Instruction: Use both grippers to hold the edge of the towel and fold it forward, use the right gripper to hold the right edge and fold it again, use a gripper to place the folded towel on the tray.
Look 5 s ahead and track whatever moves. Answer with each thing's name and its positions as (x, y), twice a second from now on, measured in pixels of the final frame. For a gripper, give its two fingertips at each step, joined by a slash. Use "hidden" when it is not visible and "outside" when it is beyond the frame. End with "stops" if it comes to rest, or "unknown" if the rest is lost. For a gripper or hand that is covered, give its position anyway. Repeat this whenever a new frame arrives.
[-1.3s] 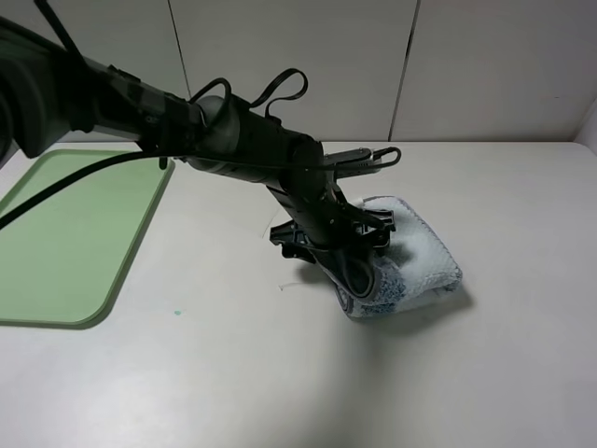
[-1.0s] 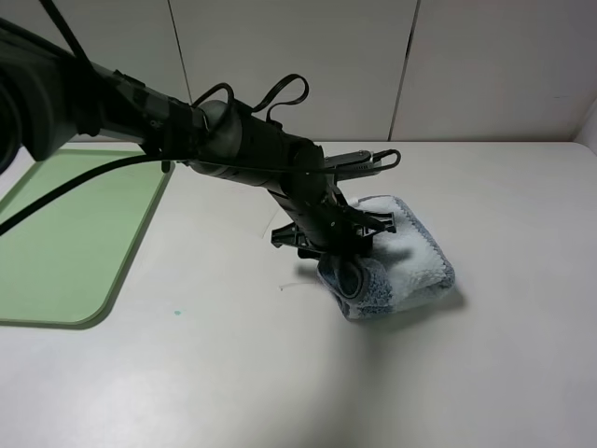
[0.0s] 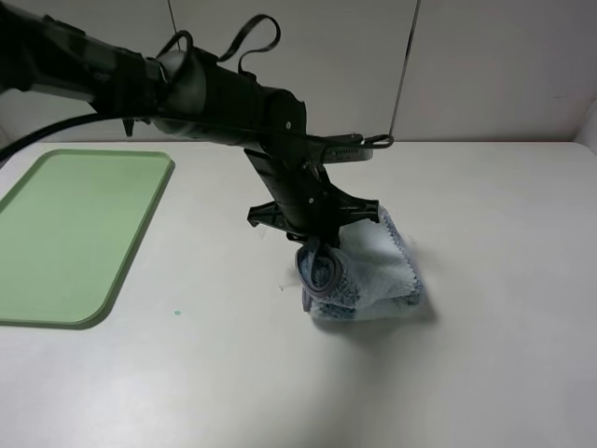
folded blue and white towel: (361, 267) (274, 244) (188, 220) (111, 201) (90, 188) (81, 189) (80, 193) stops
black gripper: (318, 256)/(333, 252) (237, 227)/(255, 224) (157, 198)/(177, 195) (76, 182)/(99, 178) (50, 174)/(74, 168) (29, 175)/(78, 161) (12, 173)/(83, 154) (2, 171)/(67, 152) (0, 175)/(19, 159) outside outside

